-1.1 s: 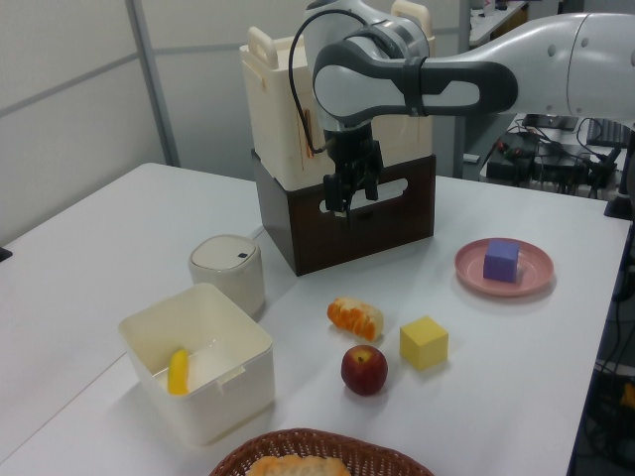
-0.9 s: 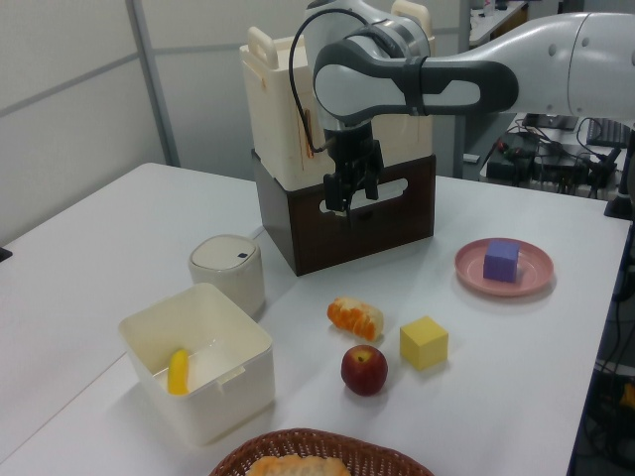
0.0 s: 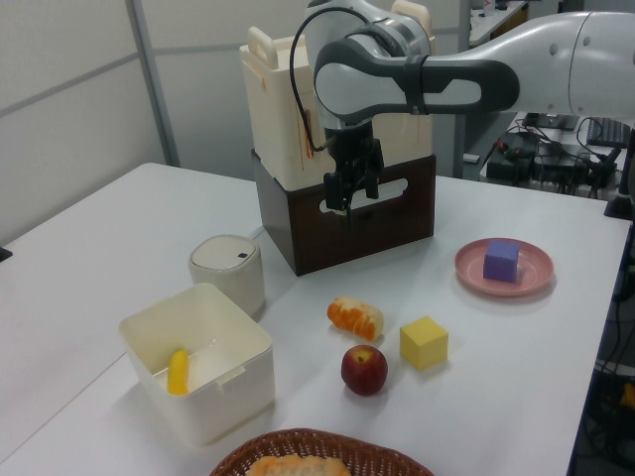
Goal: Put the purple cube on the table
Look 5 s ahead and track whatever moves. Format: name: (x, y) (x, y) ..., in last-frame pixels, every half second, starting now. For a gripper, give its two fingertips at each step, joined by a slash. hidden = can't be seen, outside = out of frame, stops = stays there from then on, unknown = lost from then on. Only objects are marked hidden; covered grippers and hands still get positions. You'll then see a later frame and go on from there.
purple cube: (501, 261) (501, 261) (501, 261) (501, 261) (501, 261) (501, 261) (501, 261) (501, 261) (500, 260) (479, 250) (439, 257)
gripper: (372, 199)/(348, 224) (374, 191)/(350, 216) (418, 174)/(394, 197) (473, 168)/(453, 187) (514, 181)/(504, 198) (514, 206)/(505, 224) (510, 229)/(503, 248) (507, 241)/(499, 260) (506, 248)/(501, 260) (487, 233)/(483, 245) (441, 241)/(435, 254)

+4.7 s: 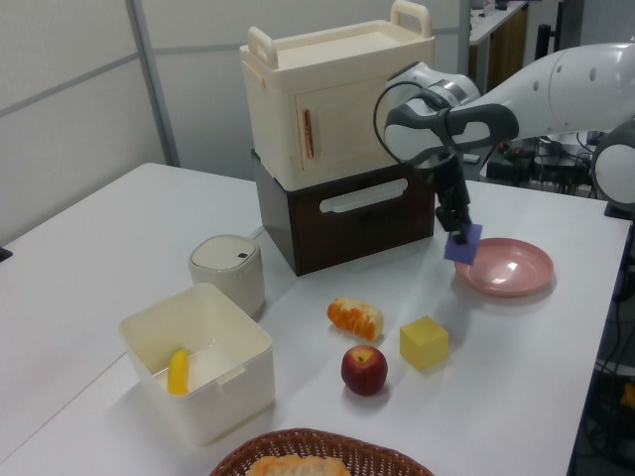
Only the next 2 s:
purple cube: (463, 243) (419, 270) (407, 298) (401, 311) (401, 311)
gripper: (468, 230)/(463, 243) (425, 254)/(418, 267) (396, 246)/(384, 270) (389, 210)/(376, 235) (386, 207)/(367, 233)

